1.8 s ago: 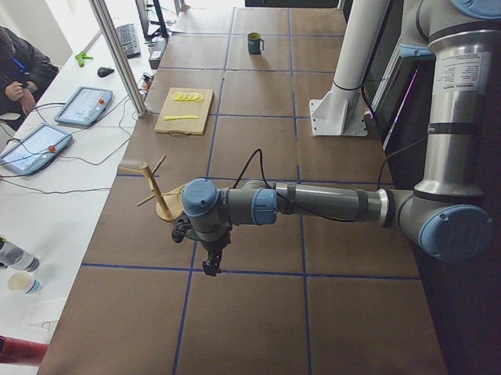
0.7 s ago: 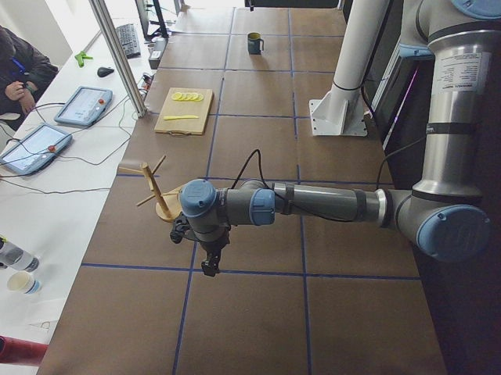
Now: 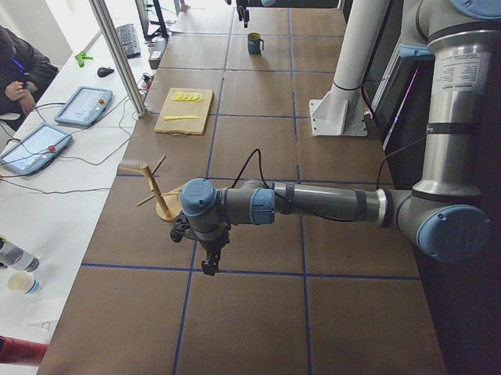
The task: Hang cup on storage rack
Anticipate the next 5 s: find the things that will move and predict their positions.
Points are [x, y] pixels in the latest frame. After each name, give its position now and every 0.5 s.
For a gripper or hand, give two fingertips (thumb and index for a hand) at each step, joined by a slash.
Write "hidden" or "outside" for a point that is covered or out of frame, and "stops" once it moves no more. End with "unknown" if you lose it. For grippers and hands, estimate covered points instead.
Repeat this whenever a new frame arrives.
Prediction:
dark teal cup: [254, 43] [254, 43] [254, 43] [254, 43] [251, 44] [248, 51] [246, 64] [245, 76] [248, 87] [252, 98] [254, 109]
robot's right gripper: [246, 27]/[241, 20] [250, 35]/[246, 28] [253, 40]/[249, 34] [253, 41]/[251, 39] [250, 40]/[250, 40] [243, 41]/[243, 41] [240, 56]/[240, 56] [247, 78]/[248, 77] [249, 95]/[249, 95] [256, 103]/[256, 103] [258, 107]/[258, 103]

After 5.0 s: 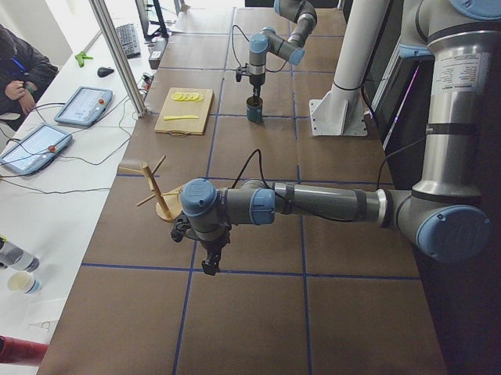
robot's left gripper: [217, 270]/[227, 244] [217, 270]/[227, 243] [214, 266]/[225, 240] [209, 261]/[221, 235] [199, 255]/[213, 231] [198, 252]/[212, 227] [195, 214]/[213, 195] [211, 174]/[227, 159] [222, 144]/[240, 134] [242, 126]/[258, 119] [251, 121]/[267, 115]
robot's right gripper: [258, 107]/[258, 104] [249, 92]/[250, 83] [238, 62]/[238, 53] [233, 33]/[230, 25] [244, 10]/[239, 3] [261, 4]/outside stops

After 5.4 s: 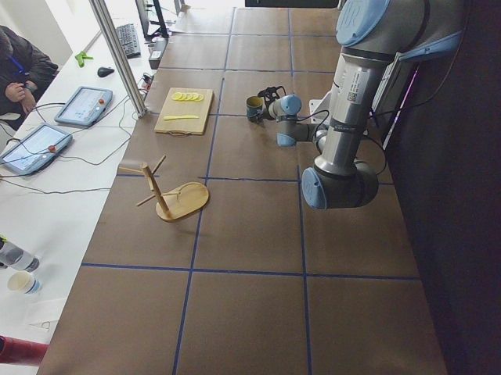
dark teal cup: [254, 109] [255, 108] [255, 107] [254, 103] [246, 99] [228, 99] [211, 101] [201, 105] [191, 110] [181, 116] [173, 134]
hand on the left: [23, 84]/[24, 91] [24, 85]/[25, 91] [25, 86]/[26, 92] [22, 91]/[21, 97] [20, 97]/[19, 103] [25, 97]/[25, 102] [28, 96]/[31, 100] [29, 93]/[33, 98] [30, 91]/[35, 95] [31, 89]/[36, 94] [35, 96]/[38, 99]
robot's left gripper: [252, 120]/[267, 114] [254, 121]/[268, 116] [257, 119]/[264, 116] [258, 114]/[262, 113] [255, 107]/[258, 105] [241, 106]/[242, 102] [224, 102]/[224, 98] [207, 93]/[205, 88] [197, 92]/[193, 88] [190, 111]/[185, 108] [182, 129]/[177, 127]

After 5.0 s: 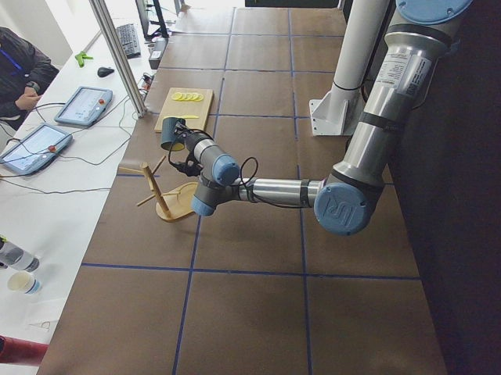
dark teal cup: [173, 134] [168, 138] [167, 146] [167, 155] [165, 161] stops
robot's left gripper: [182, 128]/[178, 126] [178, 132]/[173, 130] [182, 140]/[178, 138] [181, 148]/[176, 146] [177, 158]/[173, 156] [174, 159]/[169, 157] [181, 161]/[163, 153] [183, 150]/[164, 140] [190, 156]/[176, 136] [179, 170]/[176, 144] [169, 195]/[174, 169]

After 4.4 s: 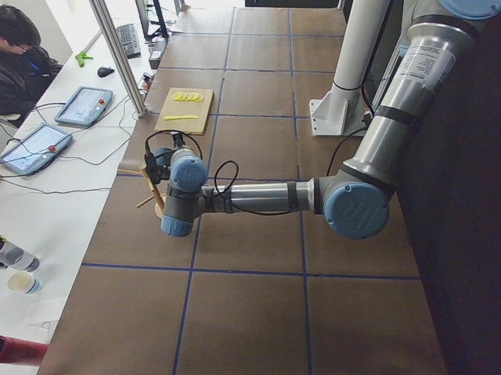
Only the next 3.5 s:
robot's left gripper: [181, 168]/[177, 142] [171, 189]/[175, 163] [156, 220]/[169, 197] [153, 255]/[171, 232] [169, 261]/[183, 236] [200, 266]/[206, 239] [218, 276]/[223, 248] [227, 277]/[230, 248]

